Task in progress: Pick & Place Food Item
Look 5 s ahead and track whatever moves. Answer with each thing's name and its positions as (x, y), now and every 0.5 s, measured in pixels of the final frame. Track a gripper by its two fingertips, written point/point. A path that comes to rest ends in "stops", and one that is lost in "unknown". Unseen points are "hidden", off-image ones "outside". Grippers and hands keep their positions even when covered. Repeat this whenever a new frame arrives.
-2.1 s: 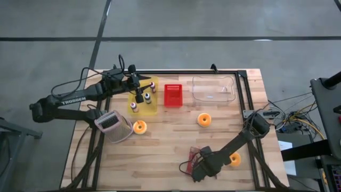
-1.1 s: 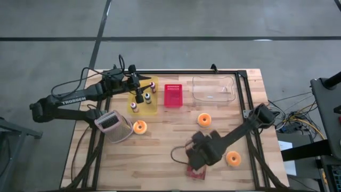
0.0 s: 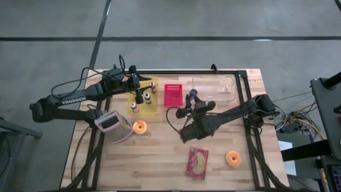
small blue bottle with white cap: (191, 96) (177, 111) (162, 126) (164, 104) (173, 90) (177, 84) (177, 82) stops
robot's left gripper: (152, 79)/(153, 85) (152, 79)/(153, 85) (151, 79)/(153, 86) (151, 80)/(153, 86) (151, 80)/(153, 86) (156, 83)/(157, 89) (164, 81)/(164, 88) (164, 80)/(164, 87) (154, 81)/(155, 88) (161, 79)/(161, 86) (165, 78)/(165, 85)
robot's right gripper: (188, 94)/(193, 93) (184, 105)/(188, 102) (164, 127)/(163, 122) (163, 115)/(162, 110) (171, 91)/(171, 85) (180, 86)/(181, 80) (175, 82)/(176, 76) stops

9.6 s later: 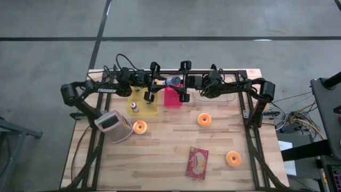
small blue bottle with white cap: (172, 81) (172, 80) (172, 80) (169, 78) (159, 76) (147, 70) (144, 73) (140, 76) hidden hidden (144, 84)
robot's left gripper: (169, 81)/(168, 86) (169, 81)/(168, 86) (169, 79)/(168, 84) (167, 79)/(166, 83) (153, 76)/(154, 81) (139, 70)/(141, 73) (135, 72)/(137, 75) (133, 72)/(134, 76) (136, 74)/(137, 77) (138, 77)/(138, 81) (139, 80)/(139, 83)
robot's right gripper: (169, 84)/(170, 74) (169, 86)/(170, 73) (169, 86)/(170, 72) (170, 86)/(170, 72) (170, 86)/(171, 72) (169, 87)/(169, 73) (166, 89)/(165, 76) stops

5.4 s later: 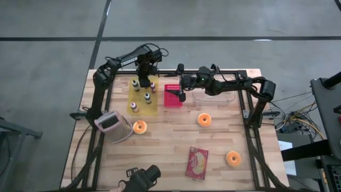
robot's left gripper: (140, 79)/(141, 82) (139, 82)/(140, 85) (139, 81)/(140, 84) (139, 81)/(140, 84) (139, 81)/(140, 84) (139, 81)/(140, 84) (139, 81)/(140, 84) (140, 80)/(142, 85) (140, 79)/(143, 84) (144, 75)/(146, 81) (155, 67)/(156, 74)

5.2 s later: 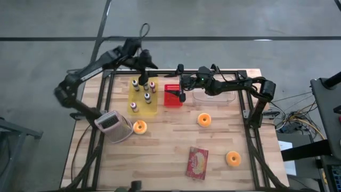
robot's left gripper: (157, 68)/(157, 76) (137, 59)/(142, 65) (132, 63)/(137, 69) stops
robot's right gripper: (165, 90)/(164, 77) (165, 90)/(164, 77) (165, 90)/(164, 77) (165, 90)/(164, 77) (165, 90)/(164, 77) (164, 91)/(164, 79) (164, 90)/(164, 79) (160, 103)/(162, 92) (168, 126)/(175, 115) (176, 141)/(182, 130) (174, 143)/(181, 135)

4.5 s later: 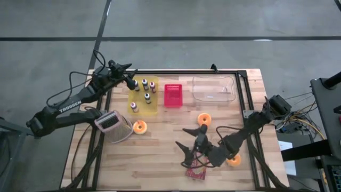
red snack box: (197, 163) (197, 163) (197, 163) (197, 163) (197, 164) (198, 164) (197, 164) (196, 164) (193, 162) (188, 158) (184, 150)
robot's right gripper: (176, 140)/(183, 129) (173, 142)/(180, 134) (180, 151)/(191, 149) (184, 157)/(196, 157) (187, 163)/(198, 163) (189, 164)/(201, 164) (190, 166)/(200, 166) (191, 166)/(195, 166) (189, 163)/(189, 163) (183, 162)/(183, 162) (179, 155)/(179, 155)

